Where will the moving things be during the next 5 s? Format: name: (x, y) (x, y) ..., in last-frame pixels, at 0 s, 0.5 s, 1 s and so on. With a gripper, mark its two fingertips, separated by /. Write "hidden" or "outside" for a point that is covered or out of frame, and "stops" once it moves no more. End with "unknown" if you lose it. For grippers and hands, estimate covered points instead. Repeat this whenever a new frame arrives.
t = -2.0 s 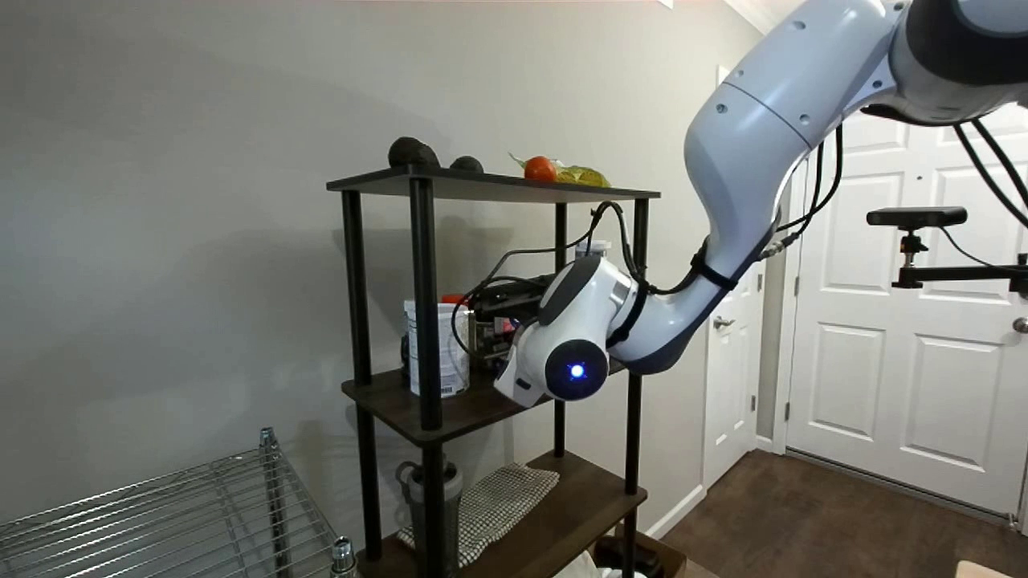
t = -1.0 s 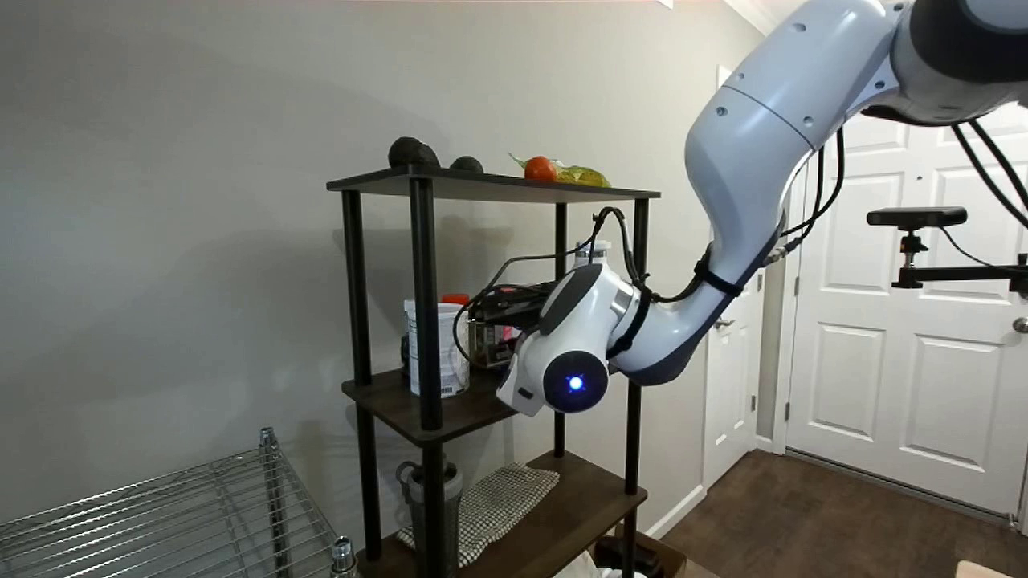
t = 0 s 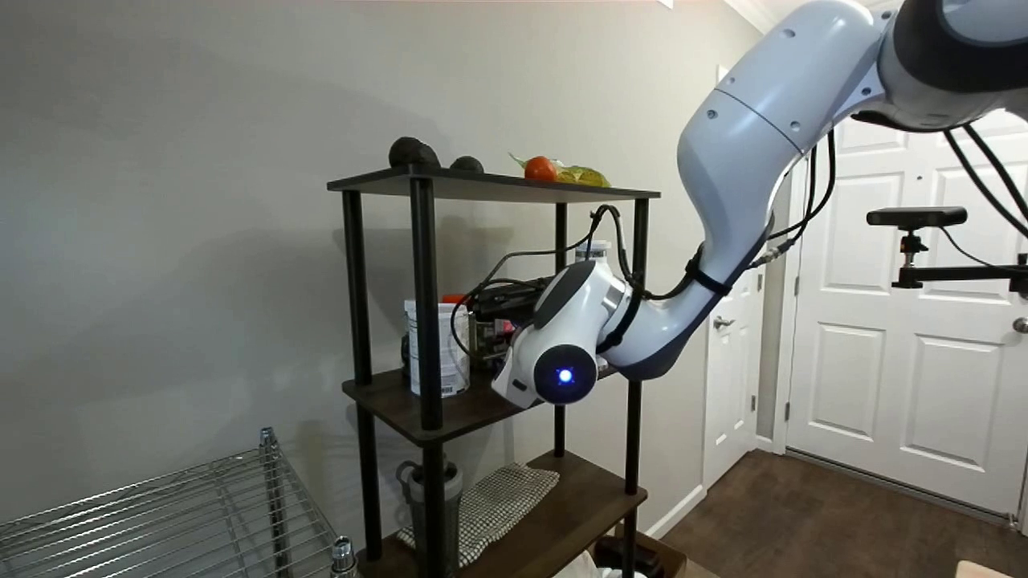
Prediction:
gripper: (502, 335)/(545, 327) (504, 337)/(547, 327) (507, 338)/(550, 327) (512, 340)/(554, 328) (526, 346)/(569, 334) (530, 348)/(573, 335) (534, 348)/(577, 336) (537, 349)/(580, 336) (532, 351)/(575, 338) (515, 347)/(561, 335) (506, 331)/(551, 321)

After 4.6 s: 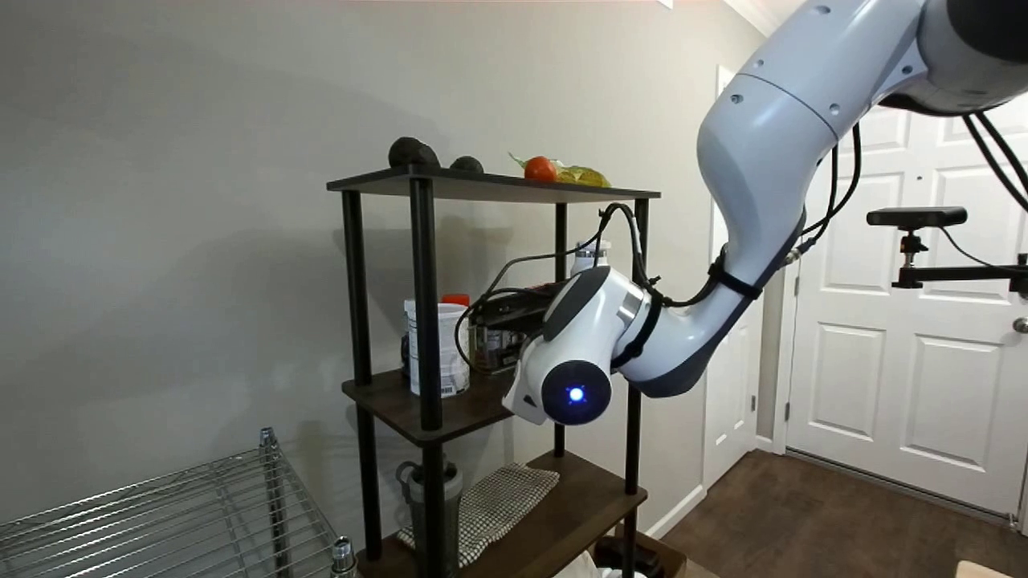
gripper: (513, 345)/(559, 333) (505, 329)/(551, 320) (508, 322)/(553, 316) (518, 326)/(562, 320) (519, 329)/(563, 323) (516, 327)/(560, 321) (521, 324)/(553, 320) (528, 323)/(548, 321) (529, 324)/(548, 321) (535, 325)/(555, 323) (537, 327)/(557, 325)

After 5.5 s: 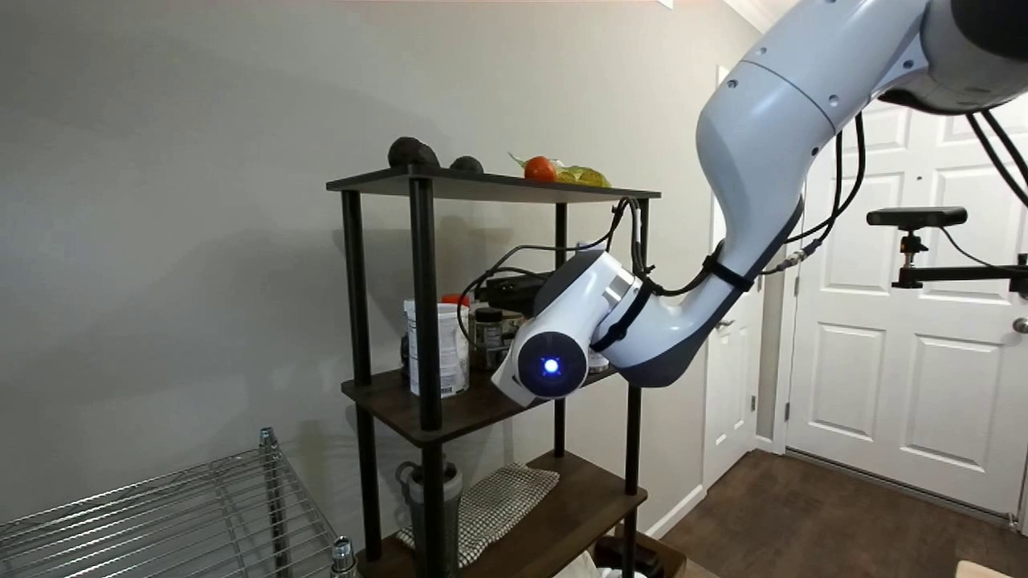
pink, white and blue sugar box: hidden hidden hidden hidden (542, 347) (552, 364) (555, 362) (555, 354) (556, 347) (559, 305) (575, 255)
gripper: (531, 331)/(552, 329) (525, 335)/(547, 333) (521, 340)/(543, 337) (522, 346)/(545, 342) (532, 354)/(556, 349) (535, 366)/(560, 359) (531, 358)/(555, 351) (532, 354)/(555, 347) (545, 344)/(568, 338) (549, 301)/(572, 297) (567, 250)/(590, 248)

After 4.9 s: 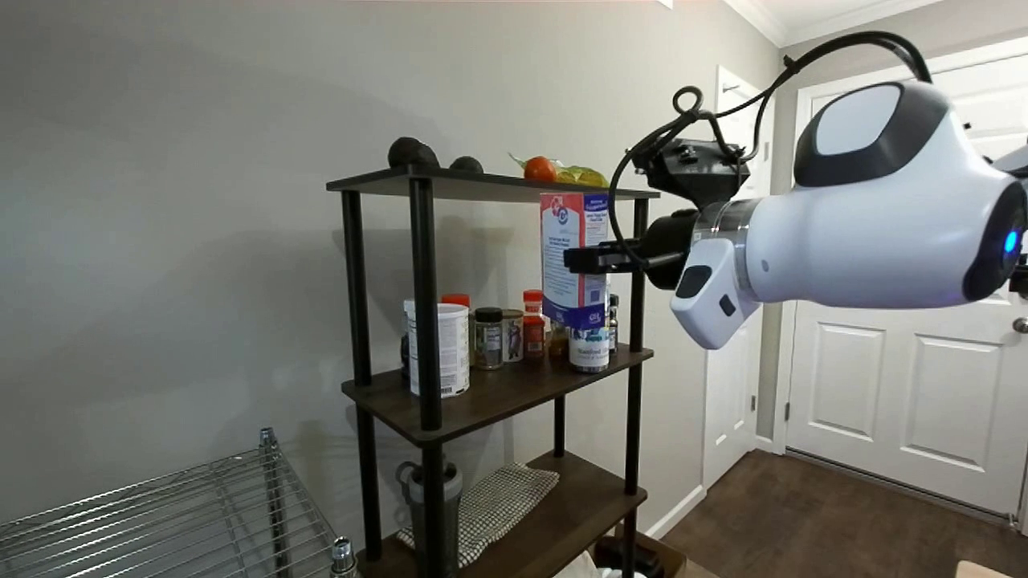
pink, white and blue sugar box: (573, 260) (585, 219) (578, 147) (566, 76) (532, 64) (507, 83) (490, 106) (486, 114) stops
gripper: (565, 256)/(587, 253) (579, 218)/(602, 216) (569, 145)/(593, 144) (558, 67)/(584, 70) (523, 49)/(549, 55) (488, 83)/(512, 88) (479, 104)/(502, 110) (473, 114)/(496, 120) (465, 100)/(507, 112) (452, 113)/(504, 125) (478, 148)/(531, 153)

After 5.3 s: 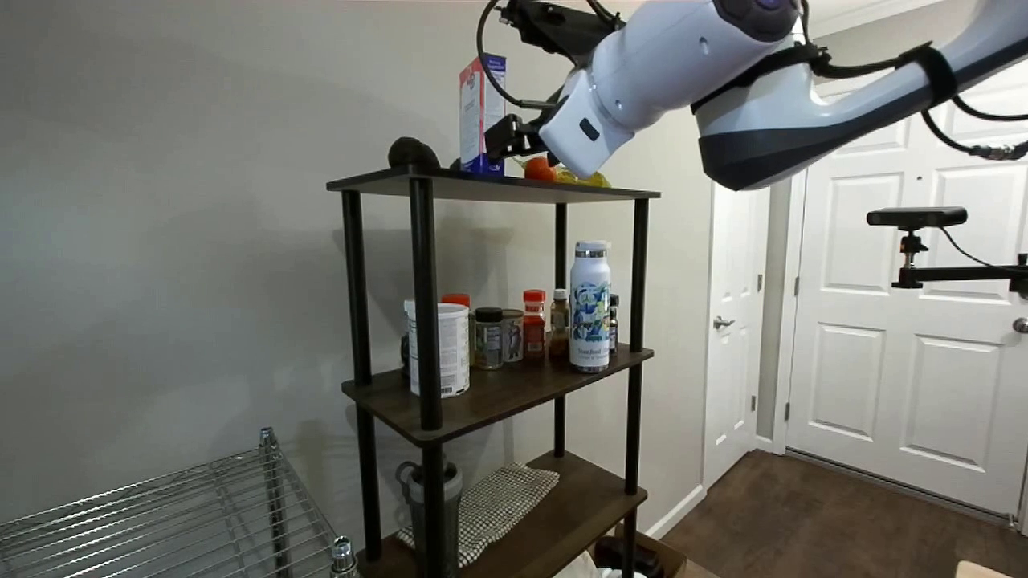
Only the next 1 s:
gripper: (493, 158)/(547, 160) (507, 203)/(562, 202) (526, 255)/(579, 252)

